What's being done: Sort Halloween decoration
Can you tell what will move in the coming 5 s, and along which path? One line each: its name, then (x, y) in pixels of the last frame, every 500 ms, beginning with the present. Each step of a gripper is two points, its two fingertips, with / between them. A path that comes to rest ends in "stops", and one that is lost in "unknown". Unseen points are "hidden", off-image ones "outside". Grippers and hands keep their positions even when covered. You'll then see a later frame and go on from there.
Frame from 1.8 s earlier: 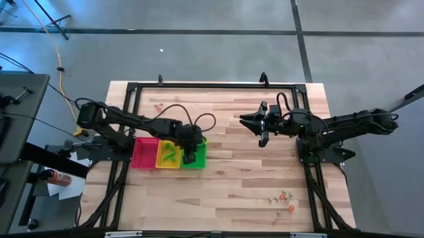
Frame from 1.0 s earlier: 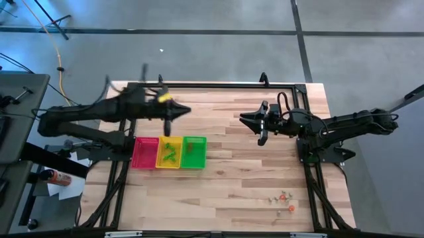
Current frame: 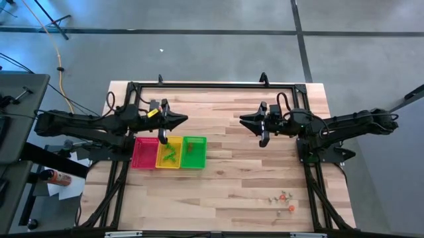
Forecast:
robot's right gripper: (240, 120)/(240, 117) (239, 138)/(239, 133) (267, 187)/(271, 180) (281, 201)/(287, 196) (280, 201)/(287, 197) (279, 201)/(286, 196) (278, 202)/(285, 197) (280, 200)/(285, 196) (281, 199)/(284, 197) (284, 201)/(286, 198) (273, 182)/(275, 179)

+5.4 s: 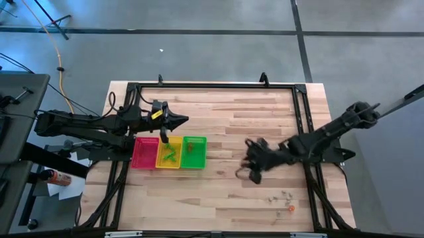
small orange pumpkin decoration: (243, 165) (219, 124) (219, 124) (219, 124) (203, 136) hidden hidden hidden hidden hidden (200, 150)
robot's left gripper: (188, 118)/(188, 118) (189, 121)/(189, 121) (188, 128)/(188, 128) stops
robot's right gripper: (240, 163)/(241, 160) (217, 126)/(218, 122) (217, 126)/(217, 122) (217, 126)/(217, 122) (203, 136)/(204, 132) (190, 150)/(190, 146) (192, 150)/(193, 147) (195, 151)/(195, 148) (196, 152)/(197, 148) (195, 154)/(197, 147) (198, 148)/(199, 139)

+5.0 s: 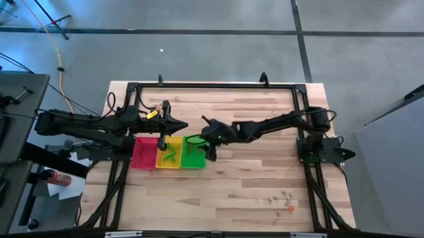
robot's left gripper: (188, 125)/(188, 125) (188, 125)/(188, 125) (188, 125)/(188, 125) (188, 125)/(188, 125) (188, 125)/(188, 125) (188, 125)/(188, 125) (191, 122)/(191, 122) (163, 92)/(166, 93) (155, 112)/(161, 111) (153, 107)/(159, 105) (154, 111)/(160, 109)
robot's right gripper: (198, 148)/(199, 139) (229, 148)/(231, 139) (235, 137)/(237, 130) (234, 129)/(235, 120) (235, 127)/(235, 126) (234, 127)/(234, 127) (234, 128)/(234, 128) stops

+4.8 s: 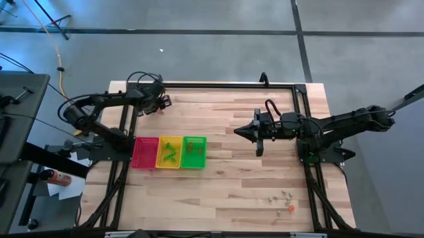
small orange pumpkin decoration: (159, 109) (159, 109) hidden hidden hidden hidden (185, 128) (186, 128) (189, 120) (193, 134) hidden
robot's left gripper: (155, 110)/(161, 108) (155, 112)/(160, 110) (157, 113)/(159, 112) (157, 112)/(159, 111) (159, 97)/(161, 96) (174, 83)/(174, 84) (185, 118)/(184, 122) (188, 126)/(187, 130) (189, 118)/(189, 122) (196, 132)/(196, 136) (195, 146)/(195, 149)

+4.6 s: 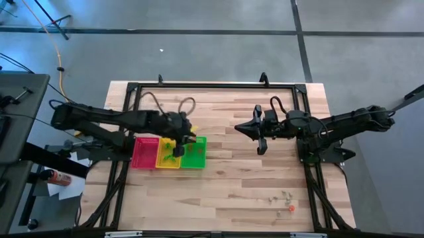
small orange pumpkin decoration: (193, 138) hidden hidden hidden hidden hidden (195, 149) stops
robot's left gripper: (195, 137)/(195, 140) (194, 148)/(194, 151) (194, 149)/(194, 152) (194, 148)/(194, 152) (195, 147)/(196, 153) (205, 122)/(207, 131) (194, 111)/(195, 121) (194, 117)/(195, 127) stops
robot's right gripper: (235, 127)/(235, 127) (234, 126)/(234, 126) (235, 121)/(235, 121) (235, 120)/(235, 120) (234, 123)/(234, 123) (235, 122)/(235, 121) (235, 122)/(236, 117) (235, 123)/(236, 116) (235, 123)/(236, 117) (234, 124)/(235, 118) (233, 129)/(236, 124)

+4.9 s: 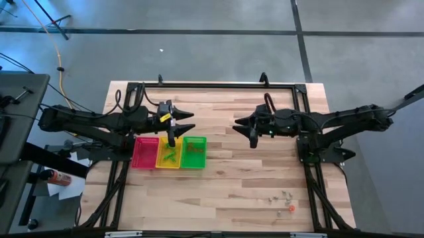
robot's right gripper: (233, 127)/(235, 122) (238, 153)/(240, 149) (264, 190)/(269, 185) (290, 214)/(297, 209) (288, 214)/(294, 210) (289, 212)/(295, 209) (288, 211)/(294, 208) stops

